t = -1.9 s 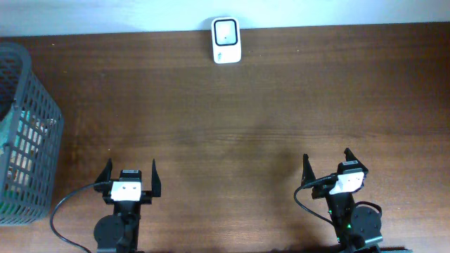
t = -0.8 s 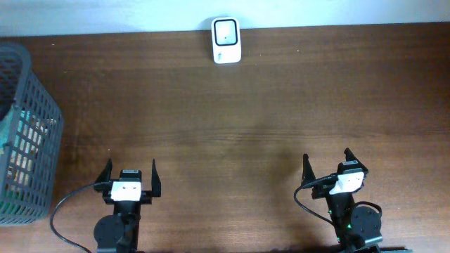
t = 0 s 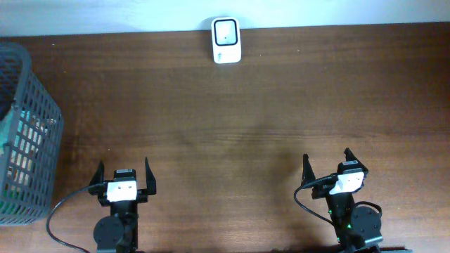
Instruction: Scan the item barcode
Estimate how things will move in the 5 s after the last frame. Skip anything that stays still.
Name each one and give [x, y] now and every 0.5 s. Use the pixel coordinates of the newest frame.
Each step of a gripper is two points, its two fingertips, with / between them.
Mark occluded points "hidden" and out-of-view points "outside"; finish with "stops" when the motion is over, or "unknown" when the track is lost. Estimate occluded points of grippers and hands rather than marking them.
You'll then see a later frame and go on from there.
robot's left gripper: [104, 160]/[144, 159] [104, 160]/[144, 159] [91, 136]/[135, 135] [85, 104]/[132, 104] [60, 88]/[108, 80] outside outside outside/[9, 183] outside/[18, 187] outside/[8, 184] outside

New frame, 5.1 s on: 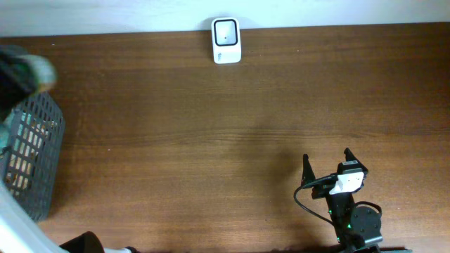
green-lidded jar: [38, 74] [171, 130] [211, 136] stops
teal packet: [8, 130] [8, 130] [8, 130] hidden [8, 130] [8, 130] [8, 130] [43, 80] [149, 66] [221, 82] [245, 110]
robot's left gripper: [2, 82]/[29, 65] [152, 118]/[174, 117] [198, 127]/[224, 132] [30, 73]/[76, 54] outside/[11, 99] [4, 122]/[31, 115] [17, 122]/[23, 121] outside [186, 53]/[190, 54] [226, 79]/[228, 80] [260, 108]/[262, 109]

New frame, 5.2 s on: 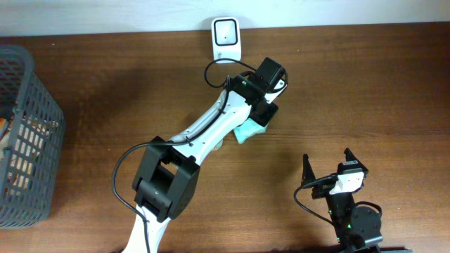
white tube with gold cap: hidden hidden hidden hidden hidden hidden hidden [162, 116] [183, 127] [191, 131] [192, 131]
robot's left gripper: [258, 107]/[266, 114] [213, 50]/[242, 64] outside outside/[2, 138] outside/[2, 177] outside outside [147, 103]/[149, 103] [178, 127]/[187, 126] [81, 55]/[118, 42] outside

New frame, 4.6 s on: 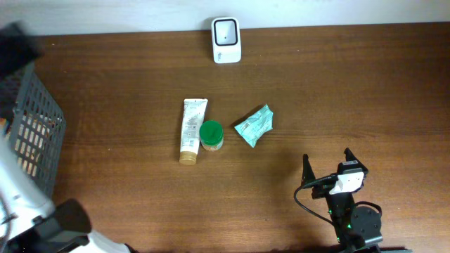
beige and brown food pouch: [25, 151] [25, 151] [25, 151] [24, 151] [18, 149] [8, 145] [11, 124] [74, 107] [149, 124] [154, 130] [154, 130]
robot's left gripper: [11, 61]/[48, 39] outside/[10, 129] [15, 147]/[43, 136] [30, 145]/[46, 141] [29, 143]/[29, 143] outside outside [98, 76]/[98, 76] [151, 109]/[171, 109] outside outside

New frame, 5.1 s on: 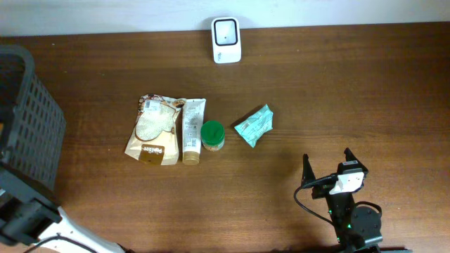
small orange pack: [0, 129] hidden hidden hidden [238, 88] [291, 137] [291, 137] [291, 136] [291, 135] [292, 132] [289, 126]
robot's left gripper: outside outside/[14, 131] [2, 136]/[2, 136] [57, 51]/[57, 51] [236, 95]/[236, 95] [288, 133]/[296, 137] [180, 40]/[213, 49] [99, 47]/[138, 51] stops
robot's right gripper: [307, 155]/[343, 150] [307, 155]/[343, 150] [307, 155]/[343, 150] [307, 155]/[343, 150] [307, 155]/[343, 150] [307, 155]/[343, 150] [303, 157]/[339, 150] [281, 152]/[312, 151] [289, 149]/[298, 155] [299, 137]/[309, 142] [291, 131]/[292, 131]

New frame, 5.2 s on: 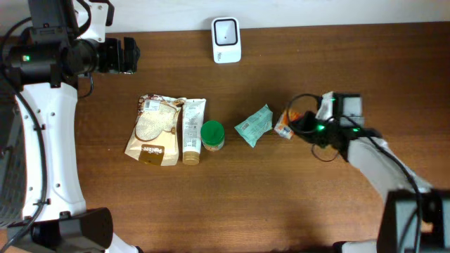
small orange pack: [288, 124] [300, 102] [272, 95] [248, 90] [254, 14] [229, 18] [236, 11] [281, 45] [351, 105] [362, 133] [362, 133]
robot's right gripper: [291, 126]/[292, 126] [303, 105]/[303, 105] [277, 98]/[277, 98] [254, 120]/[254, 120] [253, 11]/[254, 11] [229, 30]/[229, 29] [229, 27]/[229, 27] [322, 16]/[323, 16] [376, 104]/[376, 104] [348, 104]/[366, 120] [260, 106]/[277, 110]

